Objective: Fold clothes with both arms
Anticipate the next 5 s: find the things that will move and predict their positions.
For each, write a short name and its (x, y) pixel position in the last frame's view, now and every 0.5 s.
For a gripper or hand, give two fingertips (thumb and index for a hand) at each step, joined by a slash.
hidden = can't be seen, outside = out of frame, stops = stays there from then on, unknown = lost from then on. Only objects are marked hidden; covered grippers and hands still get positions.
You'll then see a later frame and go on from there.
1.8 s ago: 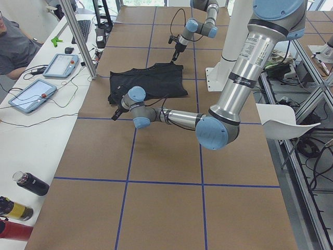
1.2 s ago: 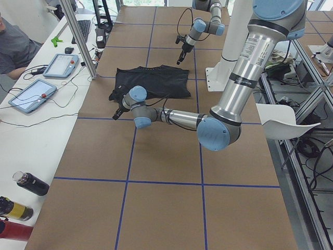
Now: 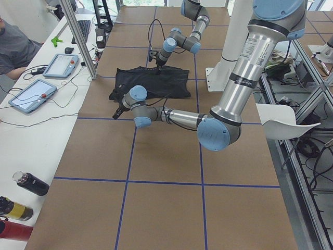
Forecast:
robot's right gripper: (156, 74)/(157, 65) (156, 74)/(156, 64) (156, 73)/(156, 63) (155, 68)/(155, 58) (159, 59)/(158, 49) (159, 58)/(159, 48) (154, 70)/(155, 60) (157, 71)/(157, 61) (158, 71)/(159, 61) (159, 70)/(159, 59) (162, 62)/(161, 52)

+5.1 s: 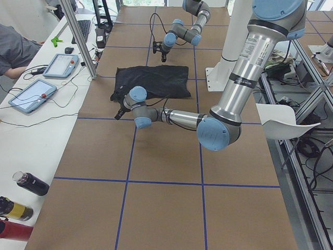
robot's left gripper: (117, 117)/(125, 107) (118, 115)/(125, 104) (143, 100)/(146, 87) (176, 87)/(176, 76) (188, 97)/(186, 86) (187, 98)/(186, 90) (187, 97)/(186, 91) (187, 93)/(187, 93) stops
robot's right gripper: (162, 60)/(162, 49) (164, 56)/(164, 47) (170, 57)/(171, 50) (172, 57)/(173, 52) (173, 57)/(173, 51) (173, 57)/(174, 52) (173, 57)/(174, 52) (175, 60)/(176, 55) (175, 65)/(177, 60) (171, 67)/(172, 62) (167, 68)/(169, 64)

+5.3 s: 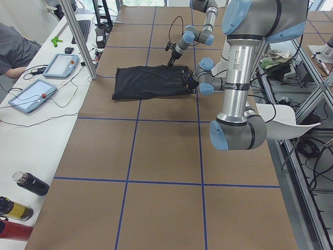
black shirt: (151, 82) (151, 82) (153, 81) (155, 80) (160, 78) (162, 76) (157, 77) (151, 78) (148, 78) (146, 77) (144, 77)
human hand on the left: outside outside outside outside outside outside outside (19, 42)/(23, 47) (21, 44)/(28, 42) stops
human hand on the right: outside outside outside outside outside outside outside (33, 48)/(38, 50) (36, 54)/(41, 57) stops
robot's left gripper: (187, 91)/(187, 91) (188, 91)/(188, 90) (188, 90)/(188, 89) (189, 82)/(189, 82) (197, 71)/(197, 71) (193, 64)/(193, 64) (175, 65)/(175, 65) (154, 67)/(154, 67) (142, 72)/(142, 72) (132, 79)/(132, 78) (124, 86)/(124, 85)
robot's right gripper: (167, 68)/(168, 65) (167, 68)/(167, 67) (167, 67)/(167, 67) (172, 63)/(172, 63) (183, 58)/(183, 58) (177, 57)/(177, 57) (167, 57)/(167, 57) (159, 57)/(159, 57) (153, 57)/(153, 57) (149, 61)/(149, 60) (148, 61)/(149, 61)

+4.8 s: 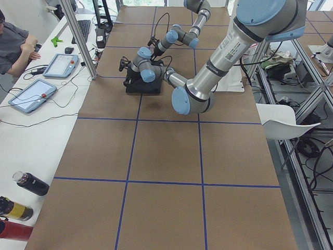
human hand on the left: (22, 45)/(30, 43) (21, 43)/(29, 41) (24, 41)/(32, 42) (25, 41)/(33, 43) (26, 42)/(34, 43) stops
robot's left gripper: (125, 85)/(125, 84) (122, 86)/(123, 81) (122, 92)/(126, 83) (123, 96)/(128, 86) (123, 97)/(128, 86) (123, 97)/(128, 87) (123, 97)/(128, 87) (125, 99)/(129, 89) (129, 98)/(134, 87) (137, 97)/(143, 87) (132, 114)/(142, 105)
robot's right gripper: (149, 61)/(149, 61) (144, 60)/(146, 57) (147, 63)/(149, 56) (149, 74)/(150, 64) (148, 77)/(147, 66) (147, 76)/(145, 66) (136, 66)/(135, 61) (126, 64)/(125, 59) (127, 62)/(125, 53) (143, 43)/(142, 35) (158, 23)/(156, 16)

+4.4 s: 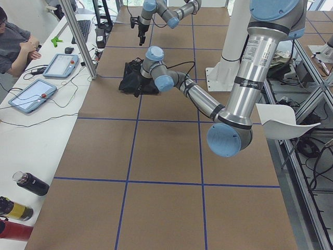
human hand on the left: (27, 43)/(35, 44) (28, 44)/(36, 45) (28, 45)/(37, 46) (30, 45)/(38, 47) (33, 46)/(41, 47) (34, 46)/(42, 47) (34, 46)/(42, 47) (34, 46)/(42, 47) (35, 45)/(42, 47) (46, 45)/(52, 44) (56, 45)/(62, 41)
robot's left gripper: (136, 97)/(142, 86) (133, 110)/(143, 102) (129, 140)/(141, 129) (139, 166)/(148, 151) (153, 176)/(161, 159) (151, 182)/(156, 163) (148, 181)/(156, 163) (148, 182)/(156, 165) (149, 184)/(157, 167) (152, 187)/(159, 169) (152, 188)/(160, 170)
robot's right gripper: (140, 46)/(139, 38) (157, 26)/(155, 18) (166, 10)/(162, 4) (177, 4)/outside (176, 4)/outside stops

